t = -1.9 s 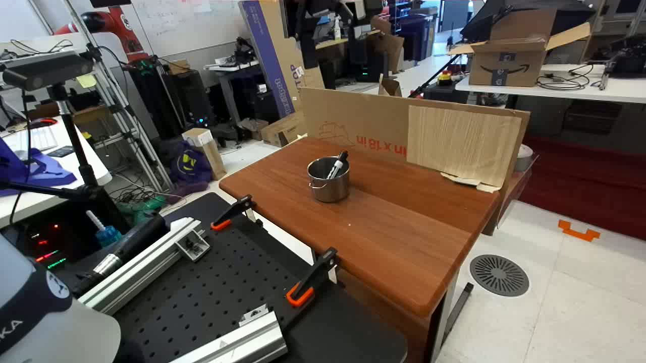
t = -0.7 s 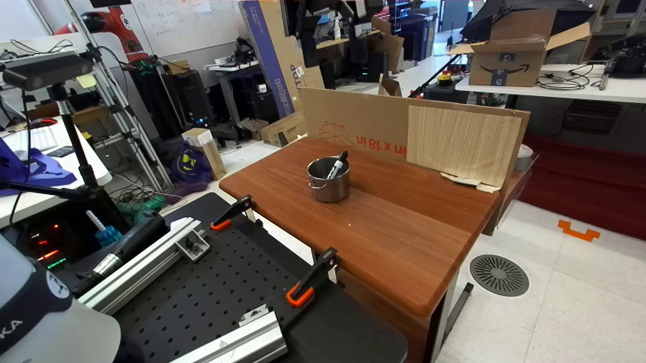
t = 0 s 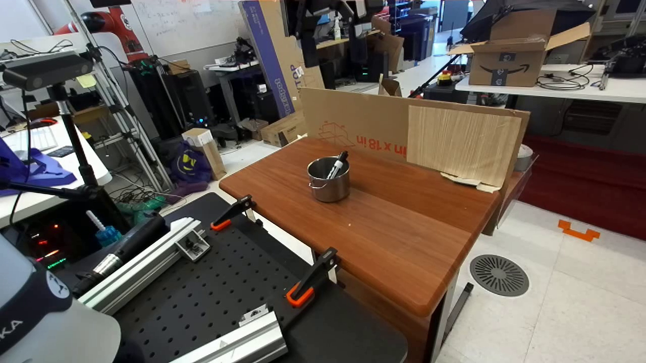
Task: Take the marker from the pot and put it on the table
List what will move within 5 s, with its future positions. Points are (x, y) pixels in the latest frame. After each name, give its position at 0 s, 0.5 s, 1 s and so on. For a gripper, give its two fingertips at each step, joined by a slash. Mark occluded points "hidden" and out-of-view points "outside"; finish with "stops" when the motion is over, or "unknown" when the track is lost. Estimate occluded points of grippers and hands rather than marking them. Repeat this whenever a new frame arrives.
gripper: (360, 61)/(315, 67) (360, 61)/(315, 67) (360, 61)/(315, 67) (360, 61)/(315, 67) (347, 95)/(312, 94) (343, 126)/(314, 116) (349, 142)/(322, 131) (358, 150)/(331, 138) (354, 157)/(329, 145) (351, 160)/(338, 154) (348, 157)/(343, 155)

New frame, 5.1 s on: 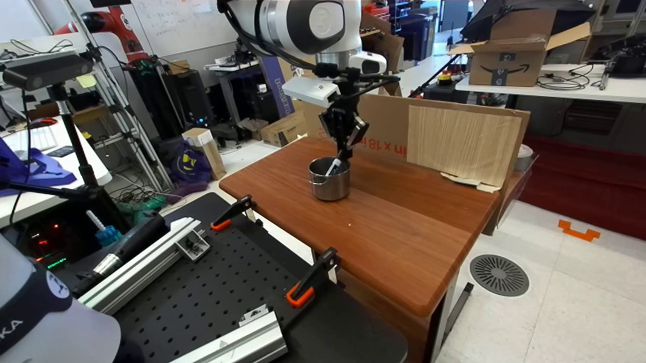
black and white marker: (333, 169) (340, 159) (353, 135) (365, 135) (374, 153) (387, 161) (393, 170) (393, 180) stops
gripper: (348, 157)/(343, 155) (359, 145)/(354, 142) (377, 118)/(372, 114) (391, 127)/(389, 121) (400, 152)/(398, 146) (418, 162)/(417, 156) (421, 176)/(420, 170) (418, 190)/(418, 185) (418, 192)/(418, 184) (418, 198)/(418, 177) (419, 199)/(419, 176)

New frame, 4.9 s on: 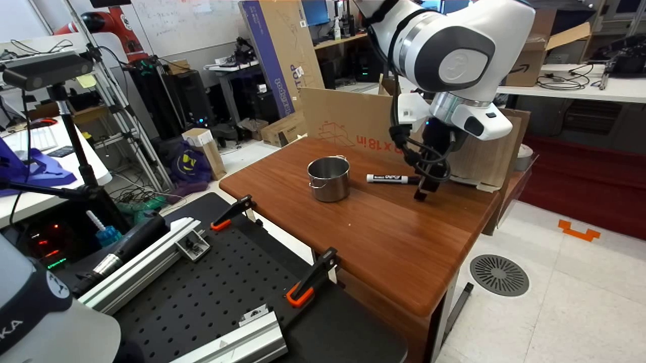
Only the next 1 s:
gripper: (419, 199)/(419, 176) (422, 194)/(421, 171) (422, 181)/(418, 157)

